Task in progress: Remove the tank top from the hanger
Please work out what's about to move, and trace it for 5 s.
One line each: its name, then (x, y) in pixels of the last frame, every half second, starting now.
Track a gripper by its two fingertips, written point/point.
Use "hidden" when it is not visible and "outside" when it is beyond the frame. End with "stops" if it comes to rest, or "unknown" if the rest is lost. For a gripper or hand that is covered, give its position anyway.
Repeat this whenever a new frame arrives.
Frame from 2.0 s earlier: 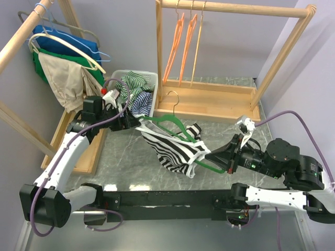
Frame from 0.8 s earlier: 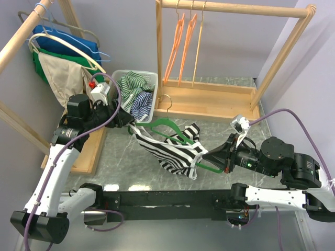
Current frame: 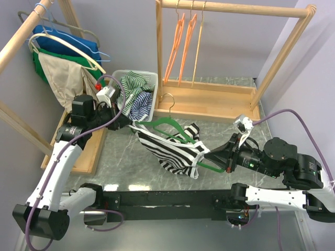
black and white striped tank top: (175, 150) (176, 152) (176, 154) (177, 156) (177, 158) stops
green hanger: (174, 136) (173, 136) (172, 135) (170, 135) (167, 136) (166, 136) (165, 136) (163, 135) (159, 134) (152, 133) (150, 133)
robot's left gripper: (131, 120)/(131, 120) (130, 123)/(130, 123) (140, 139)/(142, 139) (130, 113)/(142, 116) (153, 113)/(165, 116) (157, 108)/(164, 110) (160, 108)/(166, 110) (164, 110)/(164, 110) (157, 109)/(157, 109) stops
robot's right gripper: (203, 153)/(203, 153) (208, 151)/(208, 151) (205, 147)/(205, 147) (197, 150)/(197, 150) (193, 151)/(193, 150) (193, 150)/(193, 150) (193, 150)/(193, 150) (193, 150)/(193, 150) (201, 137)/(207, 135) (181, 143)/(192, 142) (181, 136)/(190, 137)

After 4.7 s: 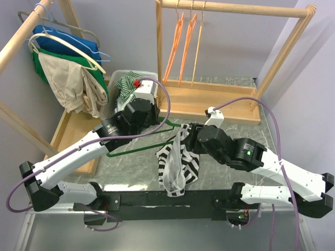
black and white striped tank top: (178, 161) (179, 159) (180, 157) (182, 154) stops
green hanger: (150, 133) (149, 133) (149, 133) (148, 133) (145, 136) (149, 138) (160, 143) (163, 146) (164, 145) (165, 143) (166, 142)
robot's left gripper: (159, 109)/(159, 109) (158, 108)/(158, 108) (157, 108)/(157, 108) (154, 110)/(154, 110) (146, 110)/(146, 110) (154, 116)/(154, 116) (162, 123)/(162, 123) (164, 122)/(164, 122) (164, 120)/(164, 120) stops
robot's right gripper: (184, 140)/(195, 140) (177, 135)/(186, 135) (183, 133)/(183, 133) (200, 124)/(200, 124) (203, 130)/(203, 130) (196, 134)/(210, 130) (186, 147)/(195, 140) (189, 147)/(197, 139) (187, 151)/(193, 143) (186, 154)/(191, 146) (186, 153)/(188, 150)

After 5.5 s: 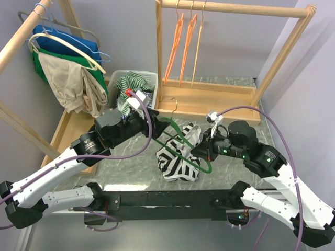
black and white striped tank top: (181, 154) (181, 154) (181, 154) (181, 154) (181, 154) (181, 154) (181, 154) (181, 154) (181, 154) (180, 153) (170, 143)
green hanger: (177, 138) (195, 136) (217, 100) (216, 64) (211, 48) (215, 49) (222, 48) stops
robot's left gripper: (159, 112)/(170, 121) (146, 109)/(163, 118) (148, 117)/(166, 124) (151, 123)/(168, 129) (152, 125)/(169, 130) (154, 125)/(170, 131) (159, 131)/(175, 137) (171, 152)/(185, 160) (180, 152)/(194, 160) (182, 154)/(190, 158) (175, 143)/(175, 143)
robot's right gripper: (191, 150)/(191, 150) (206, 148)/(206, 148) (222, 113)/(222, 113) (219, 76)/(219, 76) (213, 60)/(213, 60) (217, 62)/(218, 62) (219, 73)/(241, 78) (234, 93)/(253, 101) (222, 106)/(240, 113) (222, 112)/(240, 117) (220, 116)/(238, 122)

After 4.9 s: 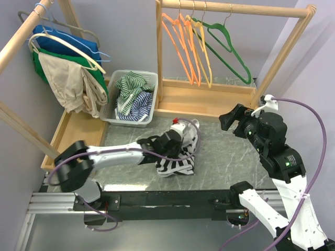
black and white striped tank top: (178, 150) (146, 123) (131, 96) (130, 87) (132, 98) (133, 100) (134, 100) (134, 99) (133, 98) stops
robot's left gripper: (180, 149)/(181, 150) (143, 112)/(143, 112) (133, 79)/(133, 79) (126, 62)/(127, 62) (133, 92)/(133, 92) (135, 100)/(136, 100) (129, 100)/(144, 100) (131, 100)/(148, 101) (143, 114)/(160, 118) (154, 128)/(169, 135) (157, 129)/(172, 137)
robot's right gripper: (220, 115)/(238, 121) (218, 119)/(236, 124) (216, 119)/(234, 124) (214, 118)/(231, 123) (211, 119)/(227, 123) (211, 119)/(228, 124) (213, 120)/(230, 125) (216, 121)/(233, 126) (218, 124)/(235, 130) (218, 126)/(236, 132) (222, 125)/(240, 132)

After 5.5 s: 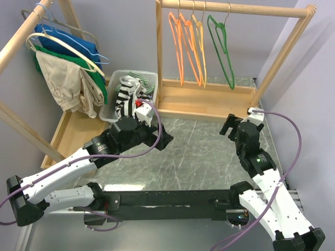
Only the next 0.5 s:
robot's left gripper: (158, 128)/(173, 136) (168, 116)/(181, 127)
robot's right gripper: (225, 123)/(244, 129) (222, 115)/(240, 119)

